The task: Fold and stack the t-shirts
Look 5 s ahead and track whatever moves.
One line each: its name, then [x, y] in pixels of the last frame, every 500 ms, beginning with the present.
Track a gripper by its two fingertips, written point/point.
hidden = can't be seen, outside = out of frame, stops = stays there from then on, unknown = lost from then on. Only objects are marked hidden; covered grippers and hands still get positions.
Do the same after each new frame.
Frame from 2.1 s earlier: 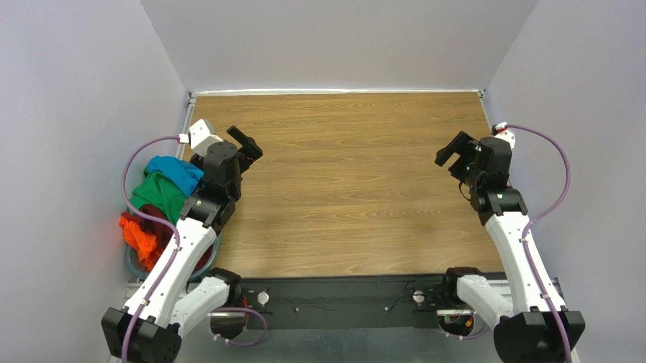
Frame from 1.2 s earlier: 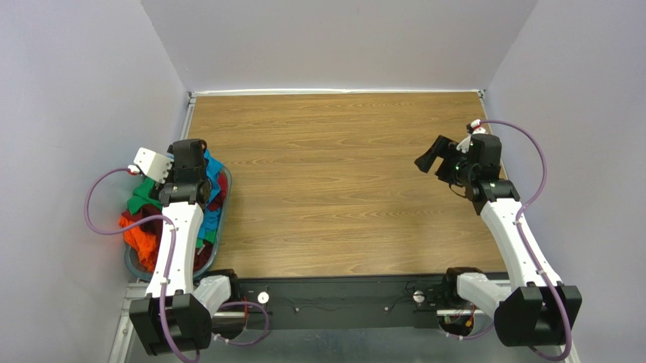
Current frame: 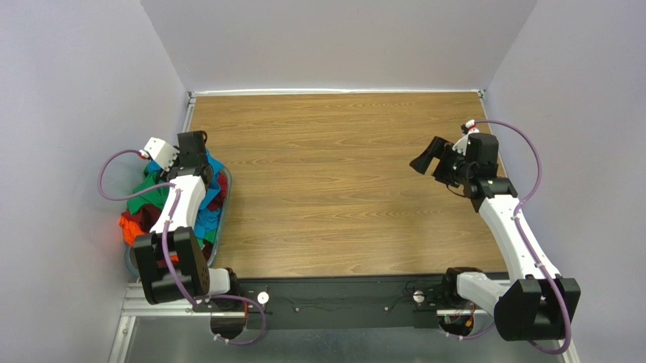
blue t-shirt: [191, 188] [194, 186] [203, 183] [218, 159] [274, 138] [340, 142] [329, 187] [322, 181] stops
left gripper: [178, 157]/[168, 176] [175, 160]/[172, 167] [170, 151]/[167, 156] [166, 108]/[163, 112] [236, 71]/[234, 75] [324, 62]/[320, 69] [285, 87]/[270, 106] [304, 124]/[285, 136] [377, 197]/[356, 199] [401, 230]/[384, 231] [394, 244]/[384, 246]
right gripper: [413, 168]/[434, 179] [413, 168]/[434, 179] [413, 168]/[435, 179] [421, 165]/[441, 177] [432, 163]/[450, 176] [440, 164]/[457, 177] [432, 168]/[449, 180] [397, 184]/[419, 192] [406, 187]/[424, 196] [422, 186]/[438, 196] [421, 188]/[437, 198]

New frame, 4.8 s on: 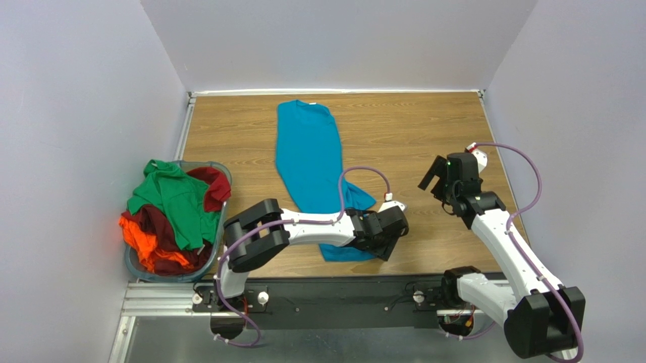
blue t-shirt: [322, 181] [322, 181] [320, 177] [318, 167] [317, 167] [316, 168] [317, 152] [307, 132] [317, 138] [327, 85] [339, 98]
left gripper: [400, 237]/[385, 239] [384, 250]/[380, 251] [357, 231]/[353, 232] [303, 191]/[299, 194] [291, 192]/[288, 196] [280, 184]/[277, 188] [257, 134]/[256, 138] [198, 52]/[196, 56] [223, 6]/[221, 11] outside [263, 130]/[261, 134]
right gripper: [421, 188]/[437, 198] [420, 188]/[436, 198] [410, 193]/[426, 201] [380, 203]/[395, 207] [370, 201]/[379, 204] [367, 194]/[370, 198] [389, 142]/[390, 147] [449, 58]/[451, 63] [439, 23]/[440, 29] [438, 6]/[439, 11] [434, 83]/[435, 87]

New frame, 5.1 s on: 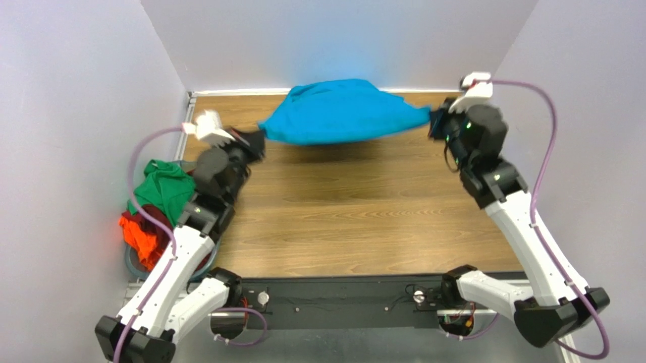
blue t-shirt: [343, 112] [341, 158] [341, 166] [342, 169] [343, 171] [343, 171] [346, 173] [354, 179] [365, 188] stops
left gripper: [263, 130]/[261, 134] [292, 202]/[290, 206] [299, 234]/[297, 238] [292, 243]/[289, 247] [290, 193]/[268, 208] [304, 164]/[282, 175] [313, 166]/[291, 175] [333, 181]/[310, 188] [364, 183]/[340, 185] [341, 134]/[320, 137] [318, 119]/[299, 124]
right gripper: [430, 114]/[431, 119] [410, 195]/[412, 199] [417, 214]/[419, 218] [421, 218]/[424, 222] [407, 210]/[424, 220] [392, 207]/[410, 214] [387, 204]/[405, 211] [397, 190]/[414, 198] [414, 173]/[431, 183] [413, 192]/[429, 201] [411, 194]/[428, 201]

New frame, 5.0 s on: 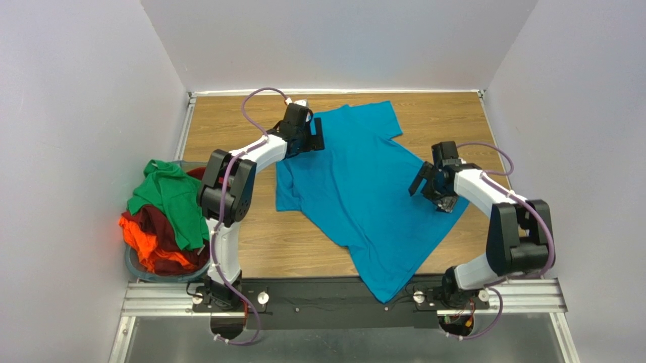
blue t-shirt: [369, 192] [371, 184] [384, 167] [383, 167] [383, 167] [383, 167] [380, 171] [374, 184] [373, 186] [373, 187] [374, 194]
left gripper: [318, 119]/[299, 124] [309, 134]/[289, 140] [319, 156]/[298, 163] [302, 139]/[283, 150] [277, 161]/[257, 174] [276, 161]/[256, 174] [276, 161]/[256, 174] [277, 163]/[258, 175] [299, 136]/[280, 148] [318, 133]/[298, 140] [323, 131]/[304, 137]
right gripper: [411, 194]/[428, 201] [421, 168]/[437, 174] [425, 132]/[441, 137] [369, 160]/[389, 161] [321, 234]/[340, 226] [331, 235]/[340, 232] [334, 237]/[338, 236] [343, 256]/[347, 254] [345, 260]/[349, 258] [347, 265]/[351, 262] [350, 278]/[355, 274]

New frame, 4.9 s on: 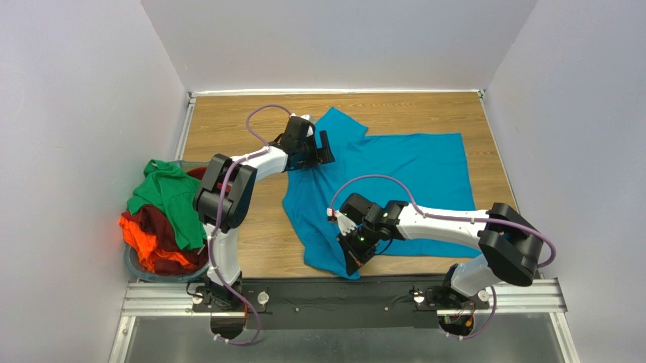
left gripper: [323, 131]/[304, 137] [324, 130]/[305, 136] [317, 126]/[297, 133] [304, 175]/[282, 184] [300, 218]/[286, 225] [301, 241]/[296, 245] [293, 264]/[289, 266] [307, 218]/[283, 226] [314, 130]/[292, 137] [320, 117]/[301, 122] [318, 113]/[300, 118]
right gripper: [349, 274]/[353, 272] [351, 287]/[361, 277] [355, 236]/[373, 232] [363, 212]/[383, 212] [371, 212]/[389, 211] [376, 214]/[394, 213] [380, 213]/[398, 212] [382, 211]/[400, 211] [412, 173]/[429, 179] [424, 157]/[440, 163] [424, 152]/[440, 158]

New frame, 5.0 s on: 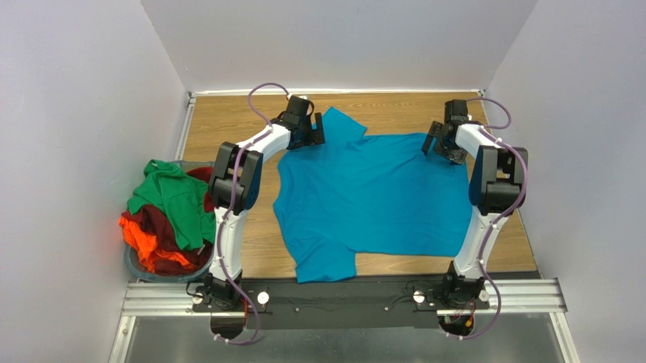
blue t-shirt: [367, 195] [367, 182] [367, 174] stops
left gripper: [318, 113]/[300, 118] [314, 97]/[296, 102] [309, 92]/[291, 98] [312, 126]/[290, 132] [315, 208]/[291, 213] [312, 232]/[293, 237] [315, 255]/[308, 257] [311, 257]/[307, 258] [311, 253]/[307, 255] stops
right gripper: [424, 152]/[440, 158] [425, 144]/[441, 150] [423, 137]/[439, 143] [438, 148]/[453, 160] [438, 172]/[454, 184] [439, 179]/[454, 192] [438, 181]/[454, 194] [440, 195]/[454, 210] [438, 207]/[451, 224] [439, 210]/[450, 228] [441, 211]/[450, 228]

